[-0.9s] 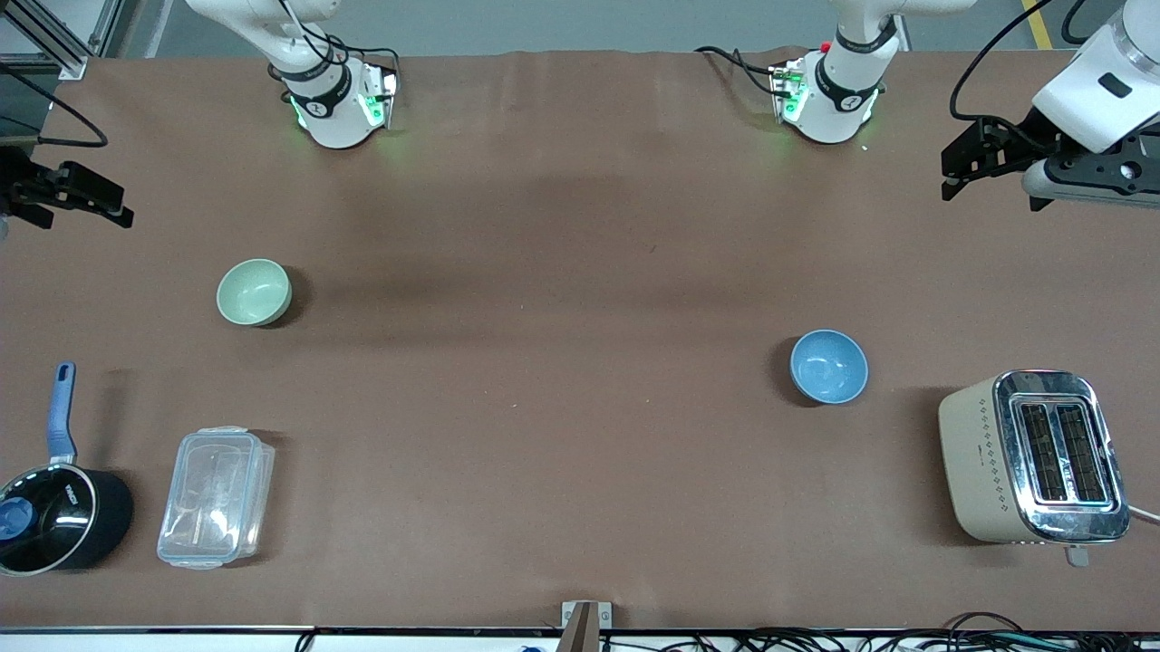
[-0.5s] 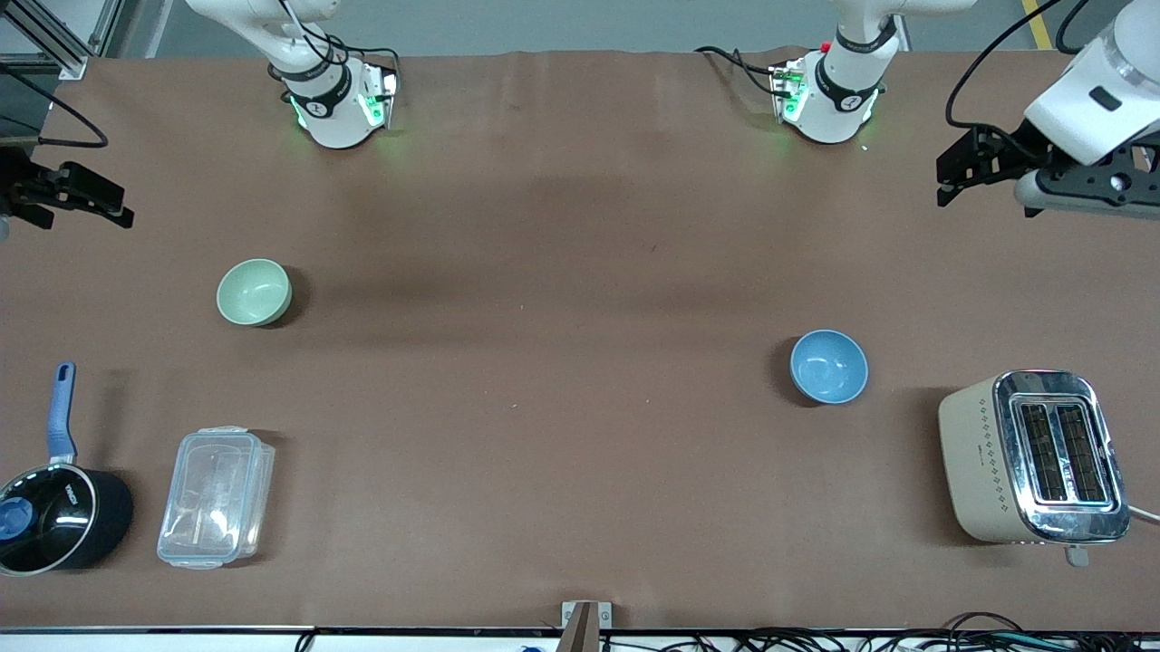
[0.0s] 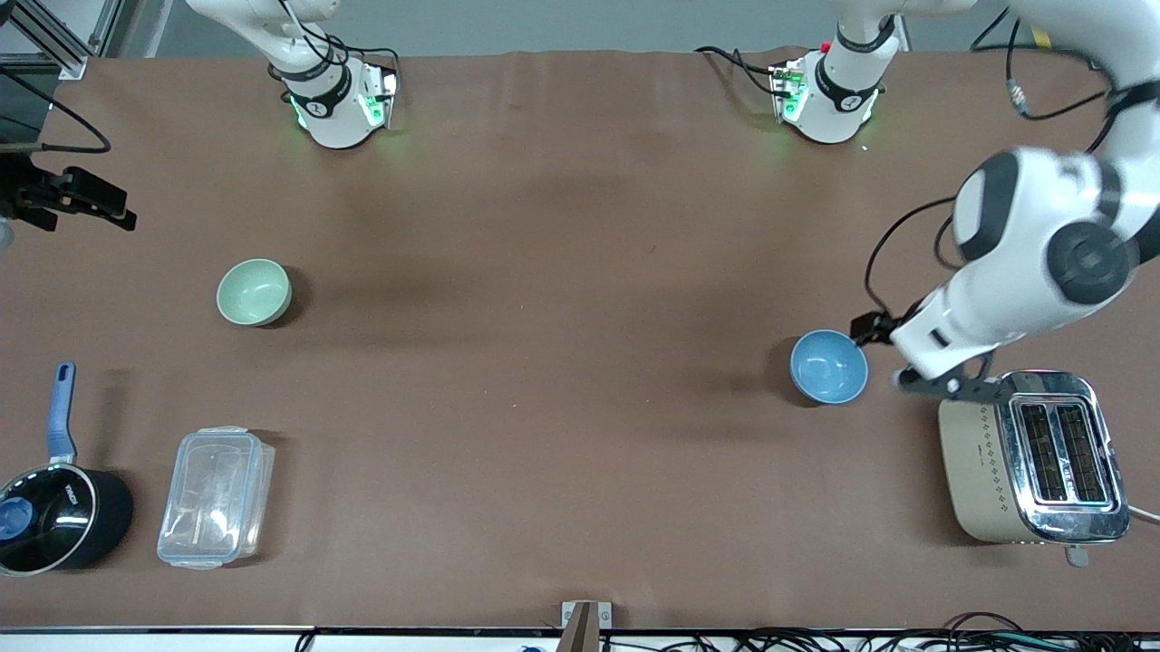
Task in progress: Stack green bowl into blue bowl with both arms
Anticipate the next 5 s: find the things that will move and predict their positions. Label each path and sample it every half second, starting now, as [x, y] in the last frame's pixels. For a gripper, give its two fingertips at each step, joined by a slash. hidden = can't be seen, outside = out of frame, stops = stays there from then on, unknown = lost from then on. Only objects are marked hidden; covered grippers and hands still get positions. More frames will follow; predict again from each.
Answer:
green bowl: [254, 292] [254, 292] [254, 292] [254, 292] [254, 292] [256, 295] [251, 297] [278, 303] [368, 305] [438, 296] [502, 280]
blue bowl: [828, 366] [828, 366] [828, 366] [828, 366] [811, 364] [708, 347] [599, 321] [522, 303] [516, 308] stops
robot's left gripper: [861, 339]/[924, 348] [821, 379]/[874, 386] [839, 376]/[890, 382] [843, 371]/[869, 374] [850, 374]/[853, 374] [761, 362]/[764, 362] [627, 314]/[630, 313] [548, 298]/[550, 298] [544, 302]/[548, 302] [530, 322]/[567, 316] [671, 350]/[733, 341]
robot's right gripper: [58, 224]/[131, 224] [64, 268]/[123, 265] [136, 285]/[184, 280] [177, 295]/[218, 292] [210, 296]/[245, 295] [233, 296]/[239, 296] [227, 301]/[229, 301] [248, 304]/[250, 304] [350, 302]/[352, 302] [408, 292]/[410, 292] [469, 278]/[471, 278]

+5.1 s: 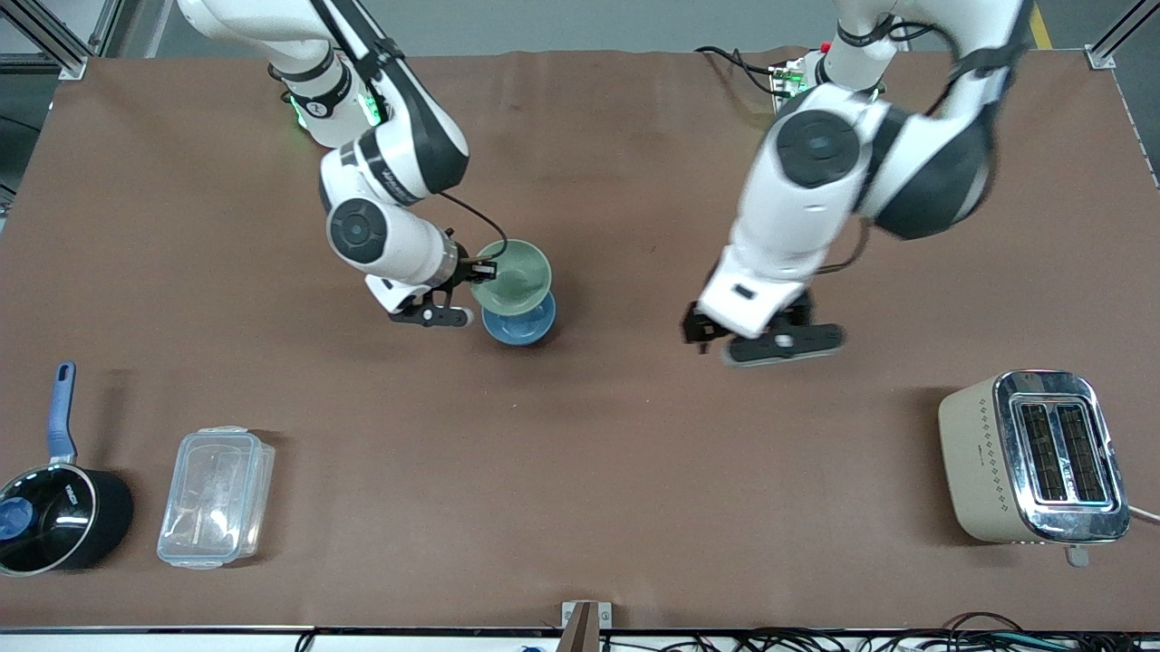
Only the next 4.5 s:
green bowl: [511, 277] [518, 289] [517, 302] stops
robot's left gripper: [697, 349]/[761, 339] [860, 303]/[939, 305] [948, 239]/[1032, 250] [942, 213]/[1023, 223] [942, 210]/[1021, 220] [950, 213]/[1029, 222] [953, 213]/[1032, 222] stops
robot's right gripper: [475, 277]/[478, 277] [486, 287]/[488, 287] [484, 300]/[486, 300] [478, 301]/[492, 302] [383, 300]/[430, 307] [250, 306]/[301, 312] [185, 279]/[242, 283] [52, 216]/[123, 219] [12, 198]/[94, 200] [52, 210]/[130, 210]

